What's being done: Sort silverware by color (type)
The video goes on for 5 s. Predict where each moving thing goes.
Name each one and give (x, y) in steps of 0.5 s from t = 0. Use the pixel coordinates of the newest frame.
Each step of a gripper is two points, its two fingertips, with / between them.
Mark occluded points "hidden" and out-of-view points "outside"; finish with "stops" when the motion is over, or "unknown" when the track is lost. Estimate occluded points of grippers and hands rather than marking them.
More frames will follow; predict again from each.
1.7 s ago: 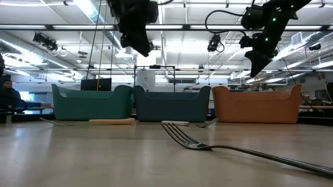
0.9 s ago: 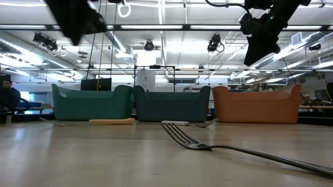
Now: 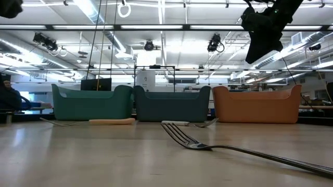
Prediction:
all-metal fork: hidden hidden hidden hidden (8, 102) (57, 88) (109, 74) (104, 81) hidden hidden hidden
robot's left gripper: outside outside outside outside outside (86, 75)/(86, 75) (116, 73)/(116, 73) (108, 76)/(108, 76) (101, 89)/(103, 90) (113, 69)/(114, 70) (114, 68)/(115, 68)
robot's right gripper: (247, 62)/(249, 64) (247, 62)/(249, 64) (247, 62)/(249, 64) (247, 62)/(249, 64) (241, 59)/(243, 61) (232, 57)/(233, 59) (224, 61)/(225, 62) (208, 69)/(210, 70) (191, 75)/(193, 78) (183, 86)/(187, 92) (180, 117)/(185, 121)

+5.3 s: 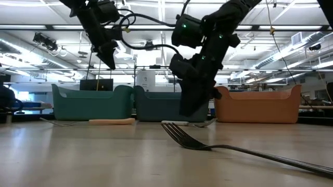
white-handled fork: (189, 124) (190, 124) (191, 123) (186, 123) (184, 124) (184, 124) (180, 124) (178, 124) (181, 123) (185, 123) (187, 123)
robot's right gripper: (181, 115)/(186, 117) (185, 125)/(190, 127) (197, 132)/(198, 132) (204, 94)/(204, 94) (196, 98)/(197, 99) (194, 122)/(191, 120) (191, 126)/(187, 124) (181, 119)/(179, 117) (185, 130)/(182, 129) (190, 131)/(190, 131) (190, 100)/(190, 100)

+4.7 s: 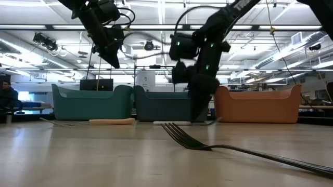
white-handled fork: (186, 123) (188, 123) (188, 123) (186, 123) (188, 123) (187, 123) (187, 122) (188, 113) (204, 92) (231, 88) (247, 86)
robot's left gripper: (117, 67)/(119, 67) (117, 67)/(119, 67) (117, 67)/(119, 67) (117, 67)/(119, 67) (117, 67)/(119, 67) (117, 67)/(119, 67) (118, 67)/(119, 67) (117, 67)/(119, 67) (117, 67)/(119, 67) (125, 65)/(126, 64) (130, 66)/(132, 65)
robot's right gripper: (193, 123)/(193, 123) (186, 100)/(186, 100) (181, 106)/(183, 107) (179, 122)/(182, 123) (179, 115)/(182, 117) (184, 130)/(188, 130) (187, 132)/(189, 132) (186, 119)/(187, 119) (199, 81)/(200, 82) (235, 70)/(236, 70) (249, 88)/(250, 87)

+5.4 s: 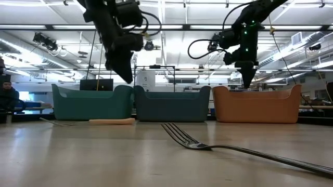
orange-handled fork: (89, 122) (89, 122) (89, 122) (89, 122) (94, 117) (116, 90) (141, 81) (168, 83) hidden hidden hidden
robot's left gripper: (129, 82)/(131, 81) (120, 96)/(122, 95) (103, 108)/(106, 107) (99, 114)/(102, 114) (92, 130)/(95, 131) (104, 109)/(104, 109) (168, 49)/(169, 49) (169, 81)/(170, 82) (164, 82)/(167, 82) (140, 50)/(142, 48) (117, 32)/(119, 28)
robot's right gripper: (246, 88)/(247, 87) (243, 88)/(245, 87) (240, 87)/(242, 87) (240, 87)/(242, 87) (240, 87)/(242, 87) (239, 87)/(241, 87) (237, 87)/(239, 87) (236, 86)/(239, 87) (233, 85)/(236, 86) (222, 75)/(224, 78) (205, 55)/(207, 61)

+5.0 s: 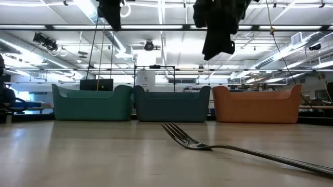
all-metal fork: (249, 152) (249, 152) (249, 152) (249, 152) (249, 152) (249, 152) (256, 150) (267, 147) (271, 146) stops
robot's left gripper: (117, 32)/(119, 28) (98, 2)/outside outside outside outside outside stops
robot's right gripper: (205, 55)/(207, 61) (190, 53)/(197, 63) (213, 74)/(224, 92) (213, 126)/(224, 140) (233, 158)/(243, 162) (217, 130)/(226, 139) (209, 105)/(219, 125) (250, 153)/(257, 159) (241, 104)/(252, 119) (243, 123)/(253, 130) (248, 140)/(258, 146)

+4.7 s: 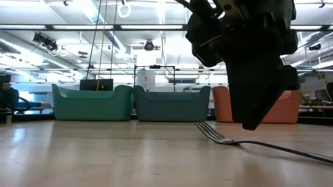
all-metal fork: (271, 146) (273, 145) (276, 143) (278, 142) (272, 101) (267, 61) (236, 40) (198, 23) (185, 26) (178, 34) (139, 59)
robot's left gripper: outside outside outside outside outside outside outside (177, 9)/(180, 4) (185, 19)/(188, 14) (185, 20)/(185, 20) (144, 54)/(144, 54)
robot's right gripper: (242, 124)/(253, 131) (250, 143)/(260, 149) (250, 154)/(261, 158) (274, 160)/(279, 161) (288, 162)/(288, 162) (246, 80)/(246, 80) (203, 19)/(203, 19) (193, 18)/(193, 18) (183, 23)/(183, 23) (183, 24)/(184, 25) (185, 30)/(188, 33)

